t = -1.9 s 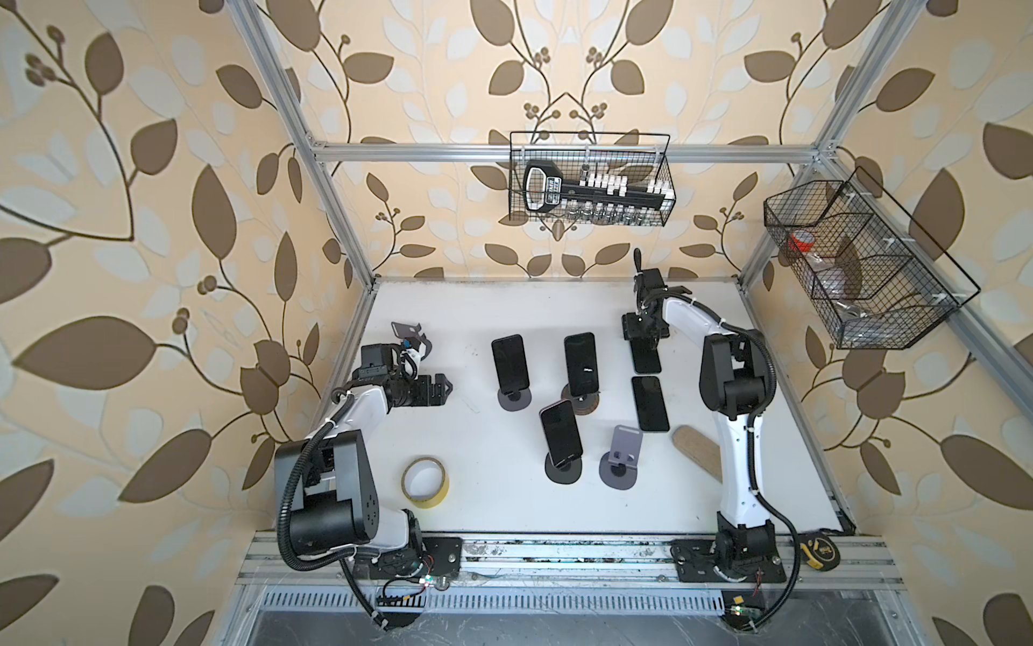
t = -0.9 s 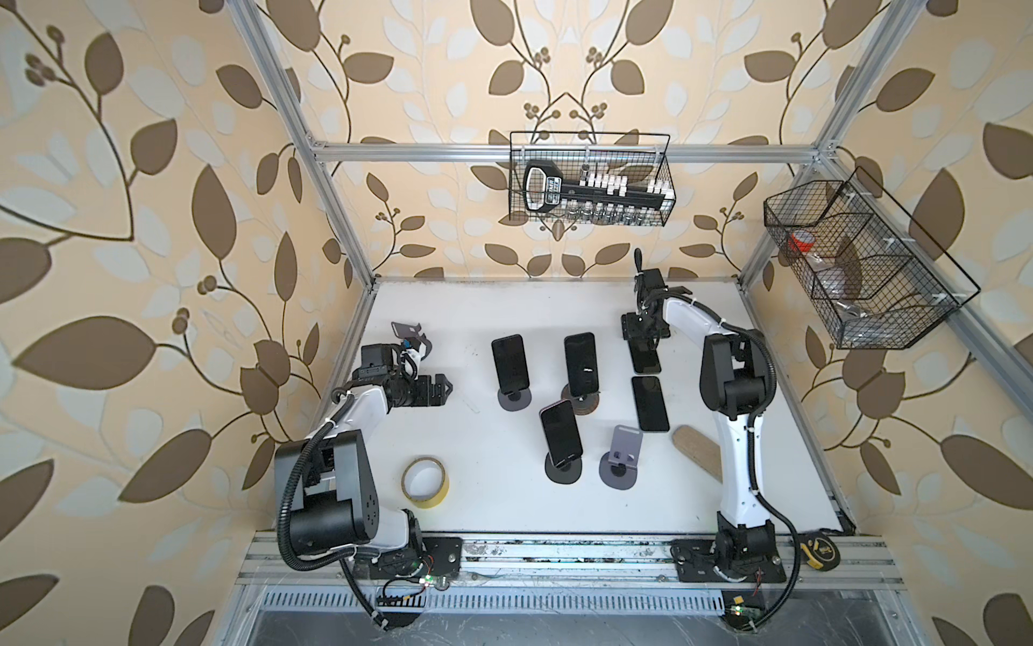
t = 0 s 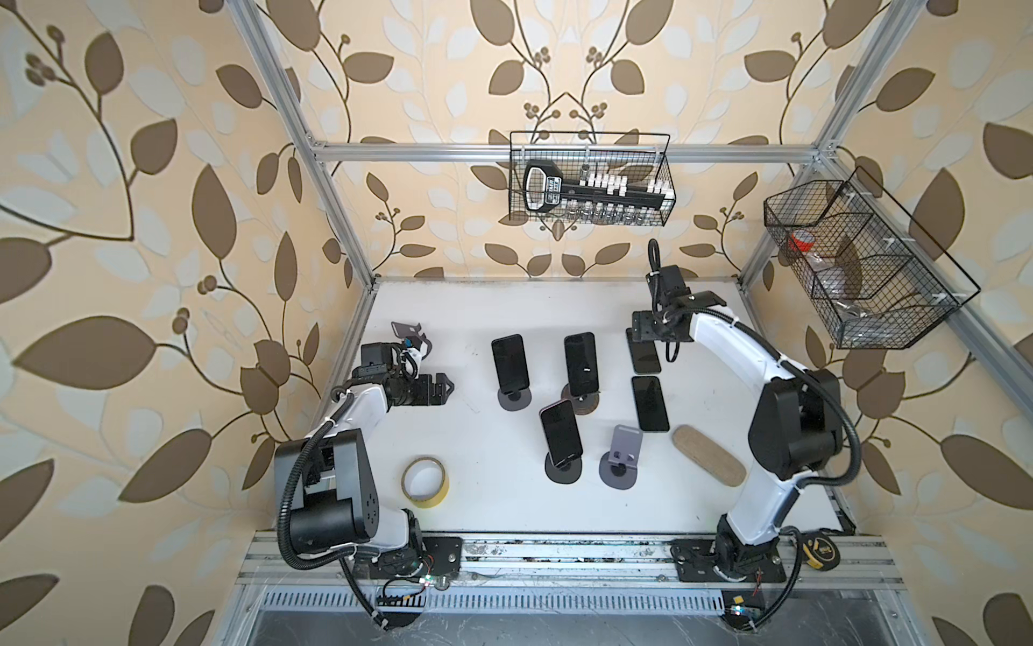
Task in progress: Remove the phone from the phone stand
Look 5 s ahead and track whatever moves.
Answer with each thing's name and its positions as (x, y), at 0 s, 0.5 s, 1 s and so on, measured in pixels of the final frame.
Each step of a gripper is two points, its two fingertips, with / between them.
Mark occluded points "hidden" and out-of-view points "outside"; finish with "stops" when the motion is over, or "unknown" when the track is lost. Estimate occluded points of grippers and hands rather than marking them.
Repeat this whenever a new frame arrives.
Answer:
purple phone stand: (621, 457) (621, 457) (621, 457) (621, 457) (620, 459) (629, 440) (645, 408) (656, 359) (659, 317) (648, 293) (640, 294)
robot's right gripper: (638, 332)/(674, 332) (639, 367)/(685, 374) (603, 426)/(647, 432) (610, 440)/(645, 449) (612, 444)/(638, 450) (612, 441)/(638, 445) (635, 402)/(660, 409) (652, 342)/(676, 350) (657, 304)/(678, 313) (643, 281)/(663, 287) (638, 282)/(656, 287)

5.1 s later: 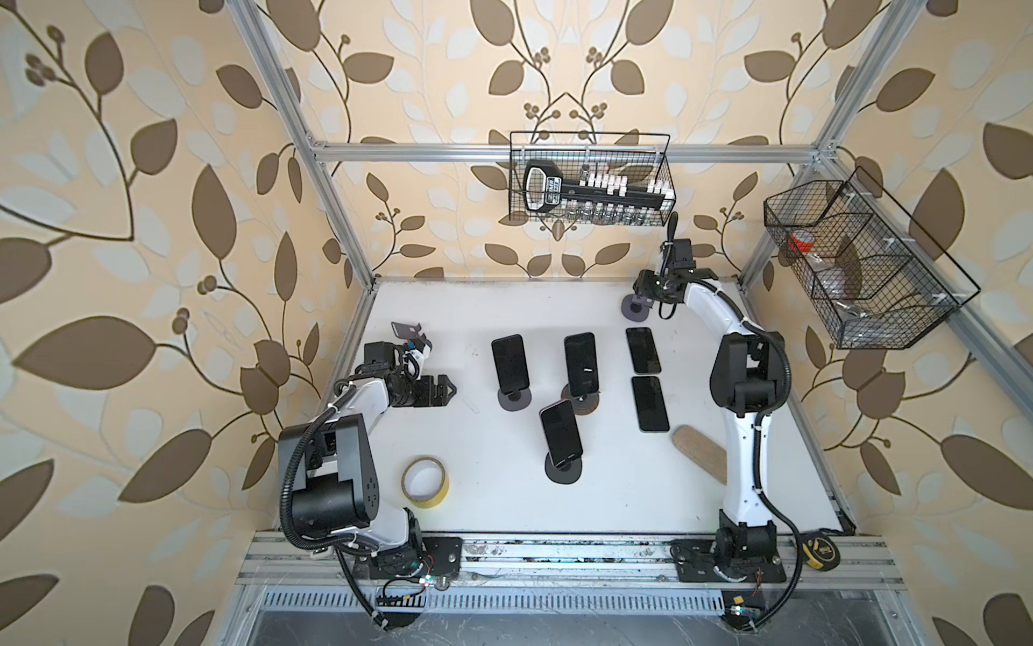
robot's right gripper: (636, 285)/(654, 290) (635, 286)/(654, 291) (633, 287)/(653, 292) (635, 277)/(658, 284) (657, 286)/(684, 294) (637, 319)/(676, 320) (574, 389)/(612, 371) (541, 424)/(582, 401) (537, 425)/(576, 403) (537, 425)/(575, 405) (538, 427)/(571, 411)

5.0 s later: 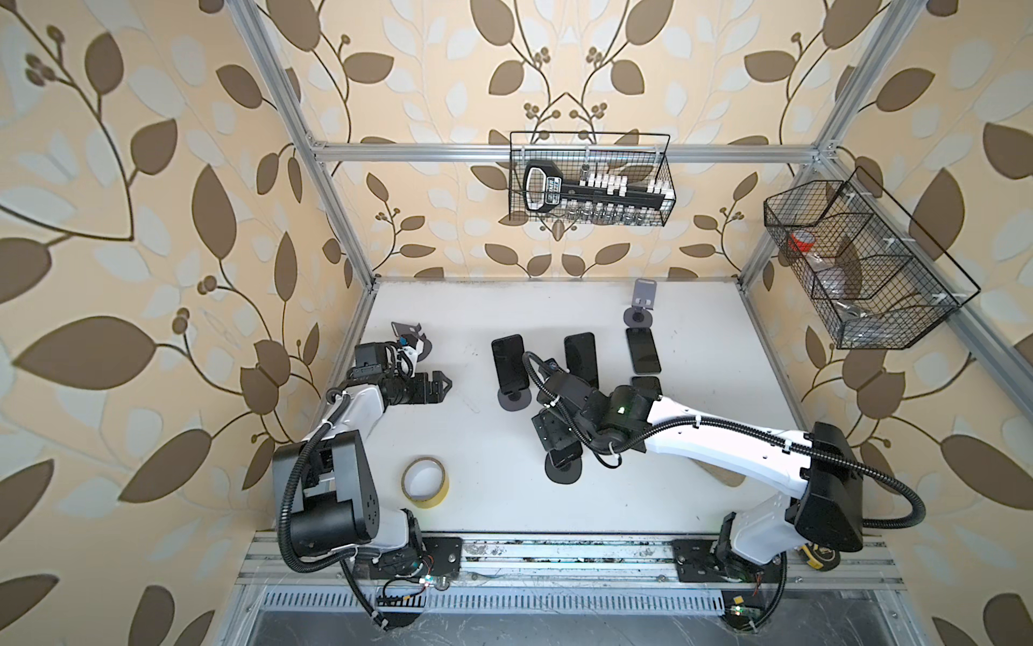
black smartphone: (562, 433) (562, 433) (562, 433) (562, 433) (562, 433) (562, 433) (562, 433) (564, 431) (573, 424) (605, 394) (638, 429)
robot's right gripper: (538, 427)/(571, 411) (539, 424)/(573, 409) (539, 425)/(574, 413) (542, 427)/(574, 415) (546, 428)/(582, 418) (540, 423)/(577, 415) (546, 423)/(579, 416) (546, 424)/(578, 416) (554, 417)/(585, 408) (590, 383)/(622, 379) (624, 414)/(656, 409)

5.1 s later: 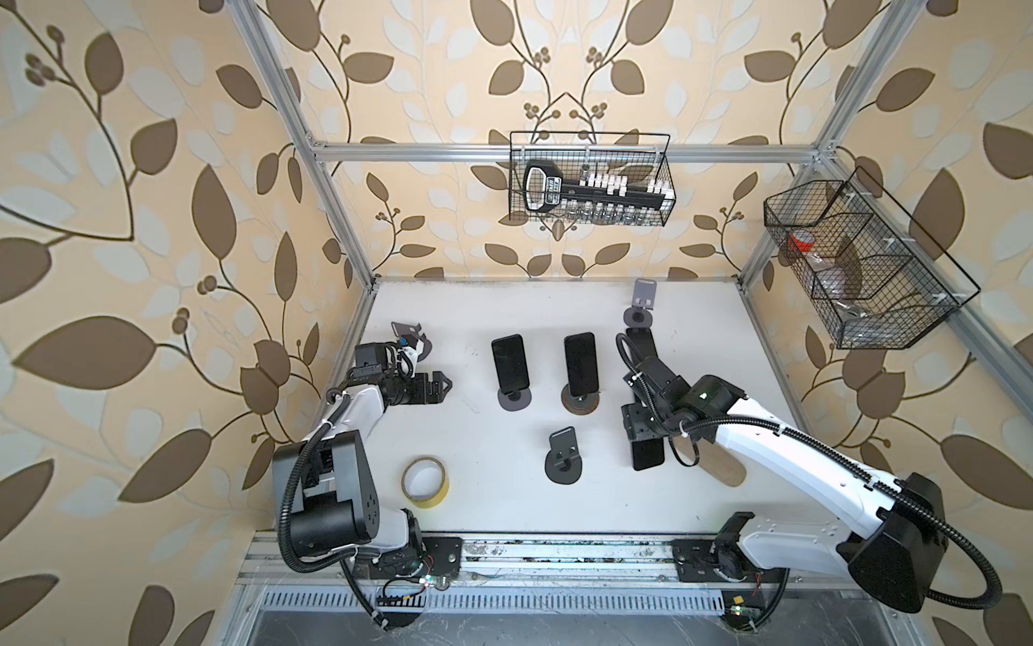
black smartphone: (644, 436) (636, 457) (625, 464) (625, 468) stops
robot's right gripper: (626, 425)/(658, 420) (619, 445)/(649, 441) (607, 451)/(636, 446) (603, 455)/(632, 450) stops

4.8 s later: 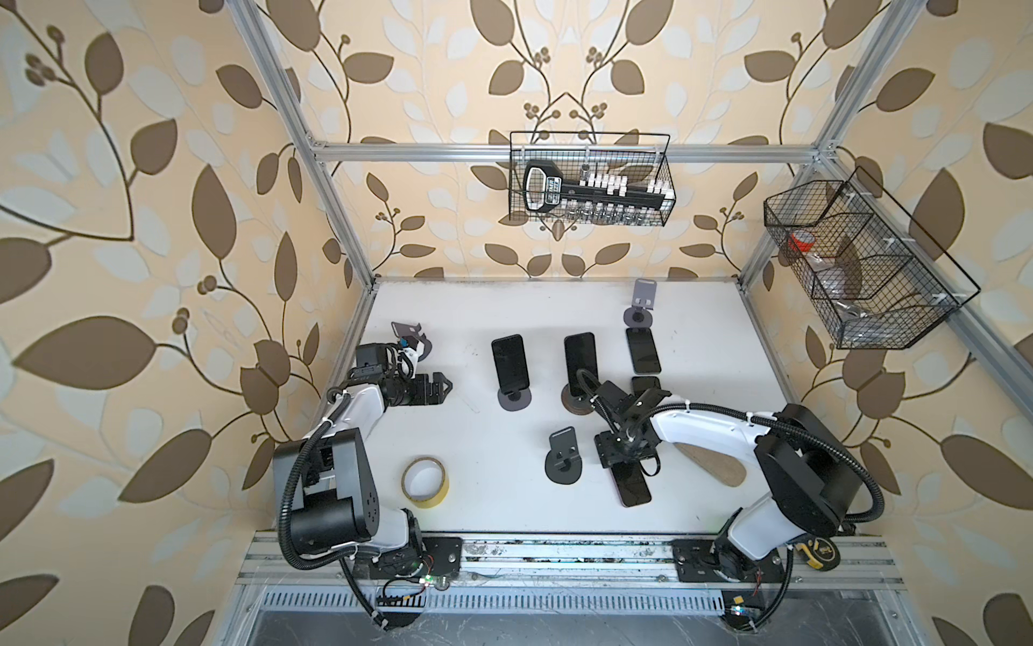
dark grey phone stand: (563, 457) (563, 457) (563, 457) (563, 457) (563, 457) (563, 457) (561, 457) (561, 457) (564, 459) (583, 446) (638, 423)
robot's right gripper: (604, 462)/(633, 456) (603, 461)/(633, 455) (601, 461)/(634, 454) (606, 430)/(643, 425) (574, 432)/(607, 416) (550, 457)/(584, 442) (544, 456)/(575, 443) (546, 452)/(574, 440) (549, 451)/(572, 440) (568, 441)/(591, 432) (637, 407)/(662, 406)

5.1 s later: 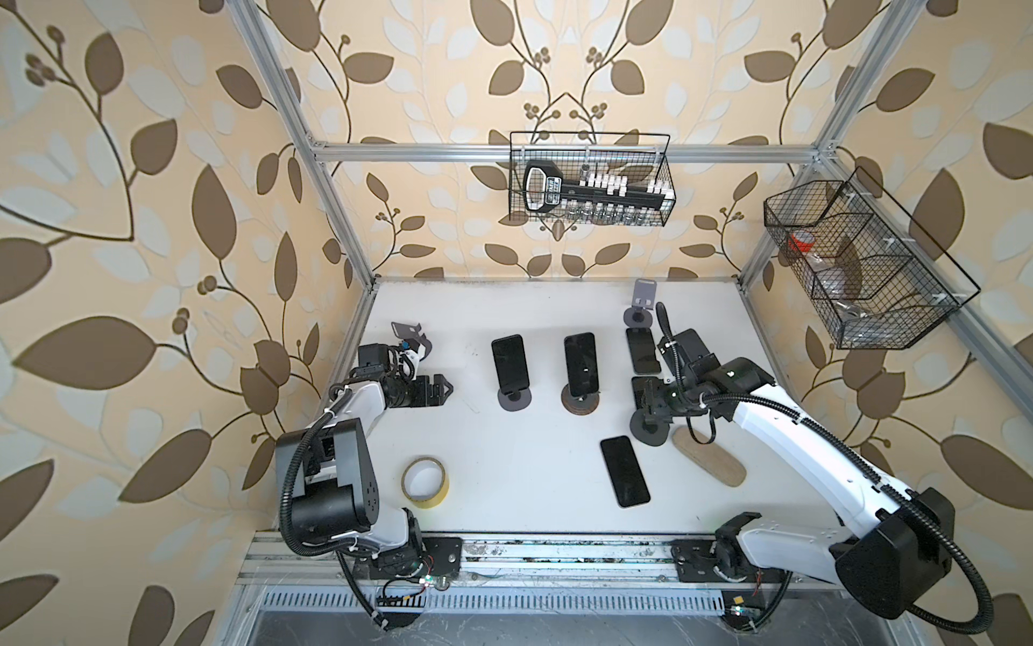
dark grey phone stand: (650, 418) (652, 378) (635, 343) (616, 325) (608, 313) stops
robot's right gripper: (643, 403)/(669, 403) (645, 364)/(670, 365) (625, 326)/(649, 327) (606, 307)/(627, 308) (600, 302)/(621, 302) (600, 303)/(620, 303) (597, 303)/(622, 303) (610, 292)/(640, 294) (615, 309)/(656, 311) (575, 330)/(616, 326) (559, 348)/(598, 342)

